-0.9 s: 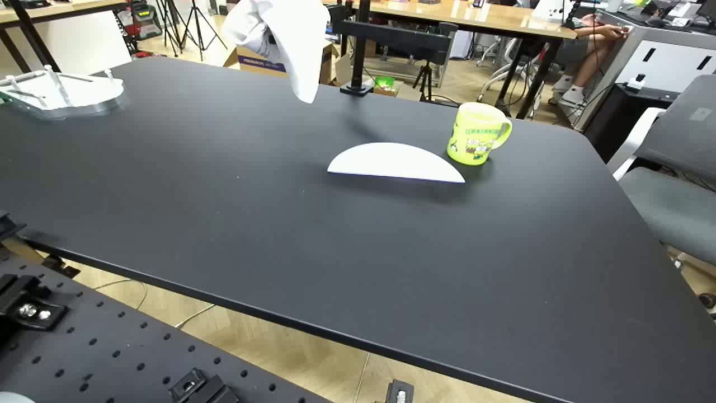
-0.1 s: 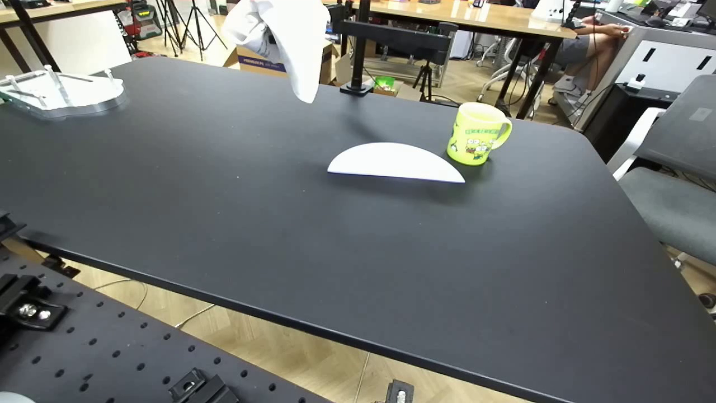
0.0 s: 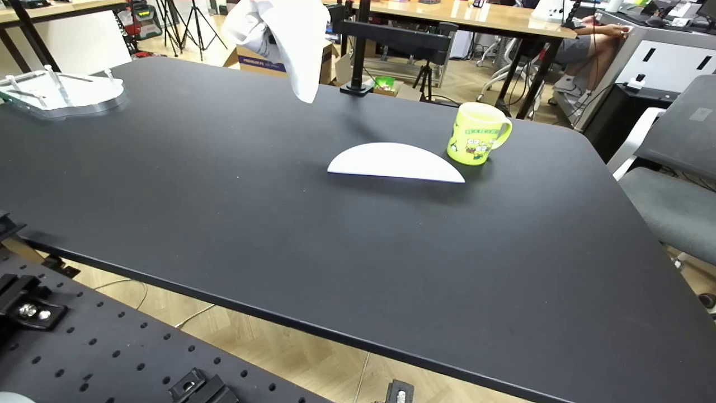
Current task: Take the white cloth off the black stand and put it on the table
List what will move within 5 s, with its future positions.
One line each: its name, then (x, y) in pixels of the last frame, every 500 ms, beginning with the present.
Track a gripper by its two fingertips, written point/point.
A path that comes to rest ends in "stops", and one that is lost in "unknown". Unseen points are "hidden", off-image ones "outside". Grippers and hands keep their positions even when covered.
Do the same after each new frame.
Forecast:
white cloth: (284, 34) (284, 34) (284, 34) (284, 34) (284, 34) (284, 34) (284, 32) (281, 28) (279, 23) (298, 6) (352, 4)

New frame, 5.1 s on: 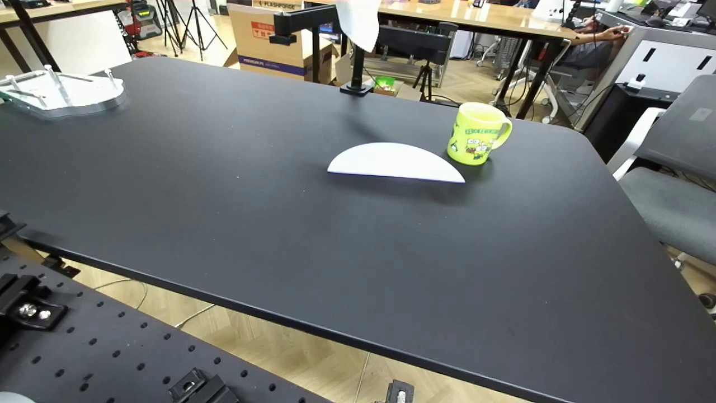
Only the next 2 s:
white cloth: (359, 4) (377, 37) (387, 74) (388, 115) (389, 156)
black robot gripper: outside outside (377, 18)/(386, 19) (378, 34)/(392, 38) (378, 49)/(398, 58)

